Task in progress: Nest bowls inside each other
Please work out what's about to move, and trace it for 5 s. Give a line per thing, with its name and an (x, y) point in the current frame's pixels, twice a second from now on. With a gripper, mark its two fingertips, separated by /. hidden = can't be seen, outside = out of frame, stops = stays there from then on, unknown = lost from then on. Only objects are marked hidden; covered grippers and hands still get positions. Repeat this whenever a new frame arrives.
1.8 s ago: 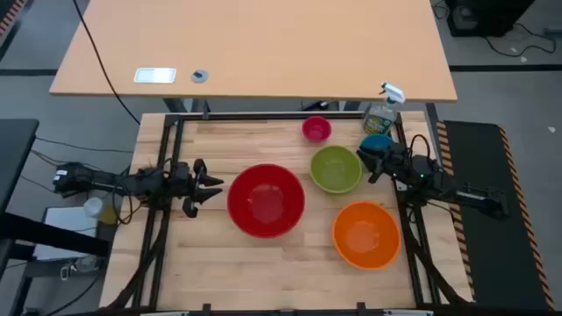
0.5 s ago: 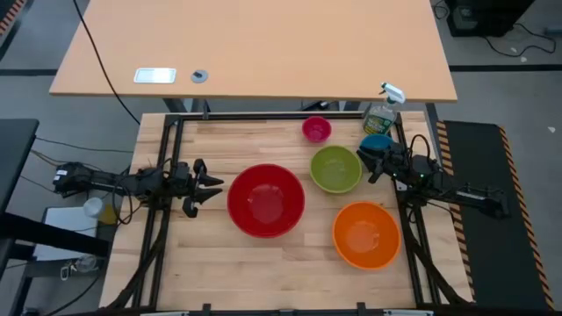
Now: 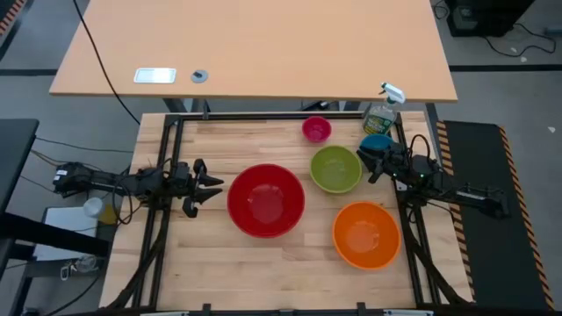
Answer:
orange bowl: (366, 235) (366, 235) (366, 235) (366, 235) (366, 235) (366, 235) (366, 235) (366, 235) (366, 235) (362, 236) (353, 239)
robot's right gripper: (357, 151)/(360, 147) (357, 151)/(360, 147) (357, 151)/(360, 147) (359, 147)/(362, 144) (379, 136)/(379, 132) (343, 147)/(345, 144) (349, 187)/(352, 183) (359, 210)/(365, 199) (368, 211)/(375, 202) (368, 211)/(372, 205) (369, 214)/(369, 214)

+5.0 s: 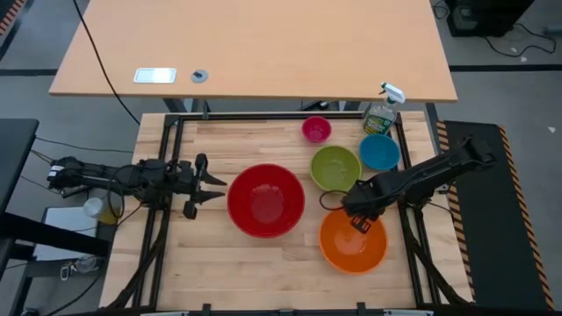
orange bowl: (353, 239) (332, 225) (305, 208) (274, 195) (270, 199) stops
robot's left gripper: (226, 184)/(225, 193) (220, 181)/(219, 190) (217, 172)/(217, 182) (213, 169)/(213, 183) (213, 171)/(213, 183) stops
robot's right gripper: (369, 214)/(369, 214) (364, 205)/(364, 205) (326, 188)/(326, 188) (294, 172)/(295, 171) (290, 178)/(292, 176) (300, 174)/(308, 168) (328, 171)/(335, 164) (327, 191)/(332, 182) (331, 196)/(335, 187) (338, 193)/(339, 190) (337, 195)/(337, 195)

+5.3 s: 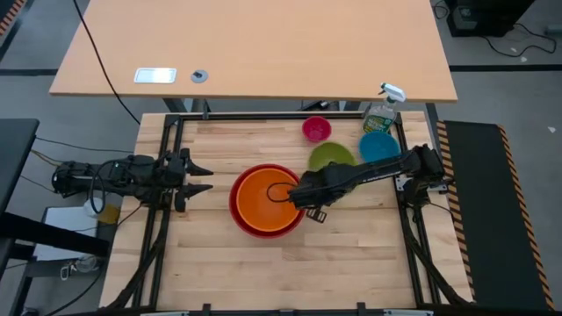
green bowl: (332, 166) (295, 176) (275, 188) (273, 195) (271, 201) stops
blue bowl: (379, 149) (379, 149) (379, 149) (379, 149) (379, 149) (379, 149) (379, 149) (379, 149) (379, 149) (381, 150) (360, 161)
robot's left gripper: (214, 174)/(213, 186) (214, 173)/(213, 185) (214, 173)/(213, 185) (214, 173)/(214, 186) (219, 176)/(219, 188) (236, 187)/(236, 199) (235, 187)/(235, 199) (236, 184)/(236, 195) (241, 178)/(242, 190) (232, 190)/(230, 203) (229, 191)/(227, 204)
robot's right gripper: (324, 195)/(324, 194) (290, 205)/(290, 204) (277, 219)/(277, 218) (279, 222)/(279, 217) (286, 224)/(288, 212) (321, 194)/(326, 185) (350, 174)/(357, 169) (363, 165)/(372, 158) (361, 162)/(370, 153) (366, 160)/(367, 159) (354, 177)/(354, 177)

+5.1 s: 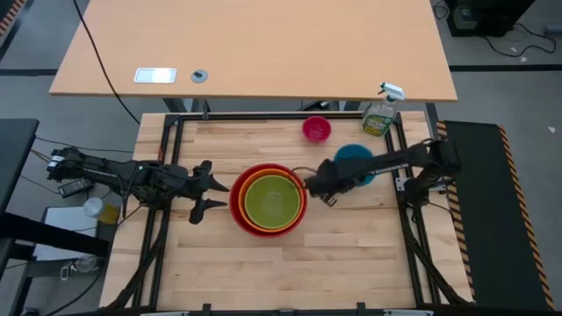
blue bowl: (355, 164) (327, 178) (299, 193) (270, 207) stops
small pink bowl: (316, 129) (316, 129) (316, 129) (316, 129) (316, 129) (316, 129) (318, 130) (322, 132) (326, 134) (315, 147) (287, 174)
robot's right gripper: (343, 181)/(343, 180) (287, 203)/(287, 202) (275, 215)/(275, 214) (276, 225)/(276, 216) (284, 202)/(287, 190) (304, 164)/(309, 155) (309, 148)/(312, 139) (315, 144)/(319, 131) (319, 143)/(319, 141) (324, 159)/(324, 158) (275, 198)/(275, 197)

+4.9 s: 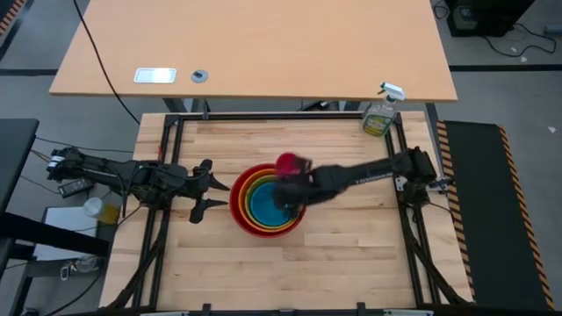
small pink bowl: (291, 168) (278, 190) (273, 201) stops
robot's left gripper: (230, 190)/(228, 203) (230, 190)/(228, 202) (230, 190)/(228, 203) (230, 190)/(228, 203) (221, 182)/(219, 196) (214, 175)/(214, 188) (213, 176)/(212, 189) (219, 183)/(218, 195) stops
robot's right gripper: (290, 185)/(290, 184) (273, 215)/(273, 214) (273, 215)/(273, 208) (278, 204)/(280, 194) (309, 181)/(311, 173) (336, 174)/(338, 168) (347, 170)/(348, 164) (347, 171)/(349, 166) (346, 178)/(347, 171) stops

